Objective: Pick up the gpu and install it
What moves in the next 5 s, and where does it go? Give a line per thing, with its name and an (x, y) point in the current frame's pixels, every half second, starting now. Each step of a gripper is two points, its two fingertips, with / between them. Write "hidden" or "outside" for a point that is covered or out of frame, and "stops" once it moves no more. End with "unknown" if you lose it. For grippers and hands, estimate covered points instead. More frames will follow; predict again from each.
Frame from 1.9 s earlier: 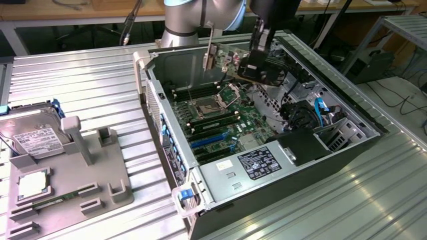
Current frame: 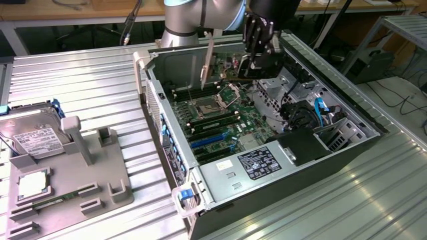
graphics card with metal bracket: (242, 67) (241, 67) (241, 68) (241, 68) (240, 69) (239, 73) (238, 77) (234, 81) (232, 84) (230, 86) (229, 88)
gripper: (247, 68)/(250, 74) (246, 68)/(250, 74) (246, 68)/(250, 74) (246, 68)/(250, 74) (245, 69)/(250, 75) (245, 73)/(249, 79) (243, 76)/(247, 82) (239, 81)/(243, 87) (237, 82)/(241, 88) (237, 83)/(241, 89) (235, 86)/(239, 92)

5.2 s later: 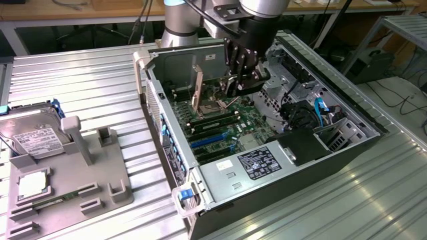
graphics card with metal bracket: (229, 89) (228, 91) (227, 92) (224, 95) (222, 99) (221, 101) (219, 103) (218, 107) (217, 110) (215, 113) (214, 117)
gripper: (233, 87)/(237, 93) (230, 88)/(234, 94) (231, 91)/(235, 97) (228, 93)/(232, 100) (226, 97)/(230, 103) (225, 100)/(228, 106) (224, 102)/(228, 109) (222, 105)/(226, 111) (223, 109)/(226, 115) (220, 112)/(224, 118) (219, 115)/(223, 121)

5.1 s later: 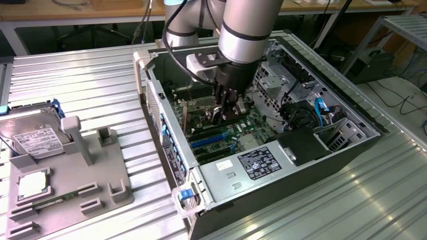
graphics card with metal bracket: (214, 117) (213, 121) (213, 124) (212, 126) (211, 128) (210, 130) (210, 131) stops
gripper: (218, 116)/(222, 122) (218, 119)/(221, 125) (218, 122)/(222, 128) (218, 124)/(221, 130) (215, 127)/(218, 133) (215, 128)/(218, 135) (214, 130)/(217, 136) (213, 130)/(216, 136) stops

